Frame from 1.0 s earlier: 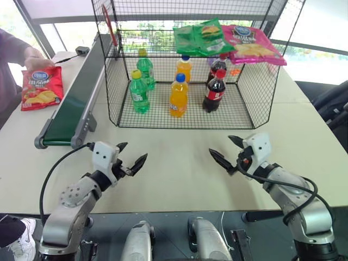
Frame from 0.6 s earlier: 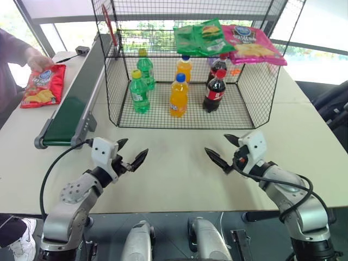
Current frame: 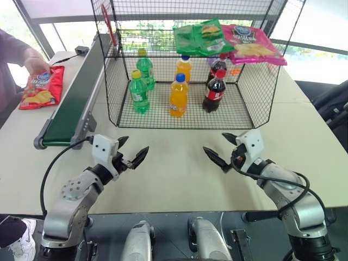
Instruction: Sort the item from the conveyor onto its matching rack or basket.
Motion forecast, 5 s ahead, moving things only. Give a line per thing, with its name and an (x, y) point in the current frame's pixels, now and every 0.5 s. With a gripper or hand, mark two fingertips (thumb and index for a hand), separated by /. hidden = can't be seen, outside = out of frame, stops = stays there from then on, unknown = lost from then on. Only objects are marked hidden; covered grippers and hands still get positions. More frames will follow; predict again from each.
red chip bag: (43, 88) (35, 82) (72, 21) (101, 35) (98, 47) (89, 59) (79, 73) (72, 91) (69, 107) (68, 102) (56, 86)
left gripper: (129, 136)/(149, 146) (130, 135)/(151, 146) (132, 136)/(152, 146) (132, 135)/(152, 145) (131, 127)/(151, 140) (53, 66)/(81, 98) (23, 88)/(50, 114) (40, 102)/(49, 122) (44, 107)/(48, 119) (38, 108)/(42, 112) (28, 81)/(31, 84)
right gripper: (222, 133)/(203, 147) (222, 133)/(203, 146) (221, 132)/(202, 146) (220, 132)/(202, 145) (220, 132)/(201, 145) (201, 111)/(188, 133) (188, 115)/(175, 135) (190, 115)/(175, 134) (192, 112)/(177, 131) (196, 108)/(180, 127) (207, 96)/(191, 115)
human hand: (37, 75)/(49, 73) (38, 72)/(46, 60) (72, 16)/(90, 10) (99, 23)/(108, 22) (25, 72)/(17, 74) outside outside outside outside outside outside

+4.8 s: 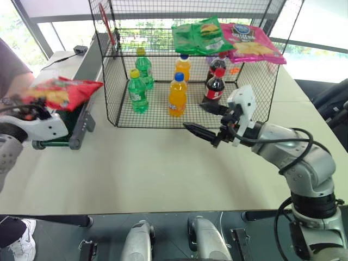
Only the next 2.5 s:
red chip bag: (61, 94) (48, 73) (117, 32) (126, 10) (135, 30) (145, 45)
left gripper: (41, 98)/(43, 102) (9, 55)/(12, 58) (81, 0)/(85, 2) outside outside (130, 59)/(132, 61)
right gripper: (198, 105)/(183, 123) (220, 83)/(203, 102) (227, 80)/(207, 102) (213, 85)/(195, 105) (222, 82)/(202, 102) (232, 78)/(211, 99)

